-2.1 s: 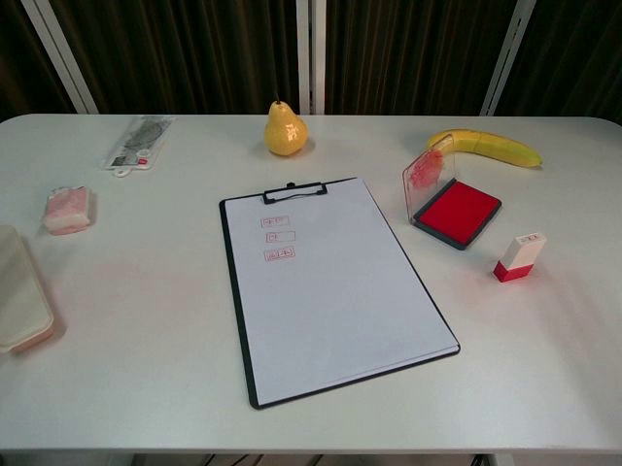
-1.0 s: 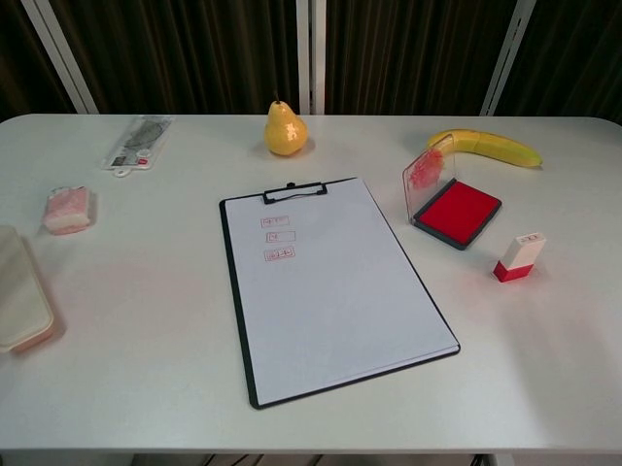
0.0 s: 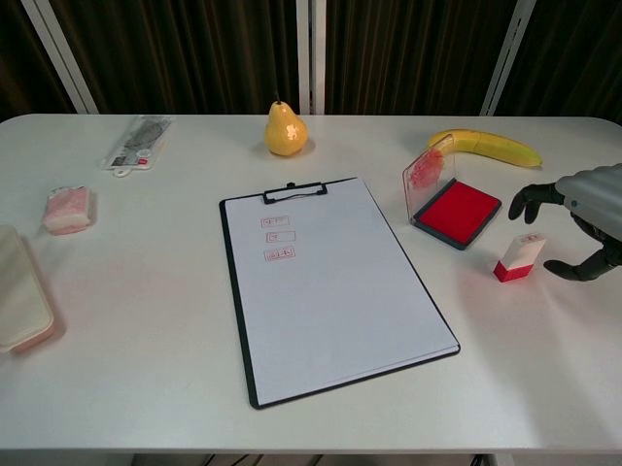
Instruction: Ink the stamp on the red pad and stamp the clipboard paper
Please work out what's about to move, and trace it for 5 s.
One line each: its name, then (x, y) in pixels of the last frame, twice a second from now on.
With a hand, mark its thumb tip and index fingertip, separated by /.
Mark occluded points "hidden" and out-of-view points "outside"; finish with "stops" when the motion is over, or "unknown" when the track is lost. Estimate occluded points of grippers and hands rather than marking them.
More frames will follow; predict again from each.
white and red stamp: (519, 257) (519, 257) (519, 257) (517, 256) (516, 250) (510, 222) (493, 189) (474, 194) (473, 191) (474, 173) (432, 179)
grey five-fingered robot hand: (545, 264)/(512, 217) (525, 269)/(500, 232) (521, 266)/(505, 240) (517, 261)/(507, 243) (516, 255)/(507, 238) (509, 227)/(500, 210) (491, 193)/(481, 178) (473, 198)/(463, 182) (471, 198)/(462, 182) (472, 180)/(463, 165) (431, 188)/(420, 170)

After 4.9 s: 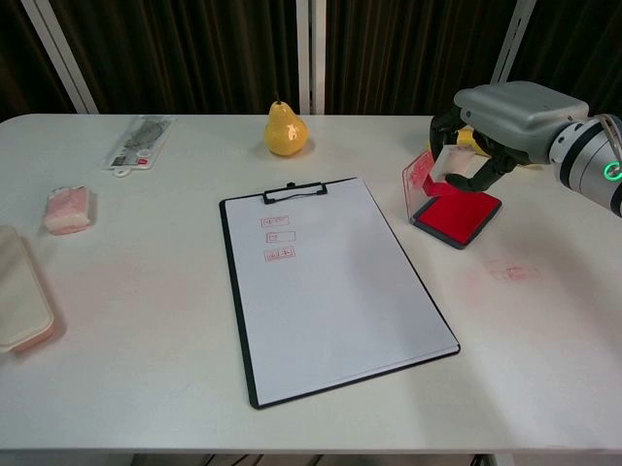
white and red stamp: (448, 170) (367, 217) (297, 241) (287, 248) (283, 254) (281, 255) (290, 242) (357, 190) (482, 204) (526, 249) (522, 255)
grey five-fingered robot hand: (447, 178)/(437, 161) (365, 227)/(353, 206) (297, 249)/(286, 227) (287, 255)/(275, 232) (284, 262)/(271, 239) (282, 266)/(269, 239) (289, 252)/(278, 226) (353, 203)/(342, 177) (480, 215)/(469, 195) (525, 258)/(514, 241) (521, 264)/(510, 247)

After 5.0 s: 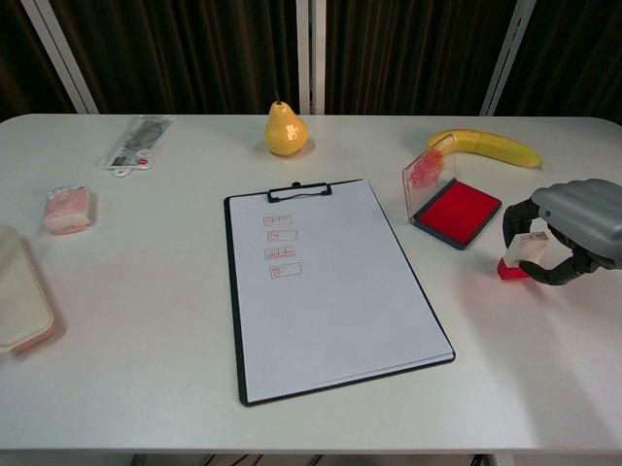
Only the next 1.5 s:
grey five-fingered robot hand: (521, 264)/(510, 247) (524, 265)/(507, 250) (546, 246)/(507, 191) outside

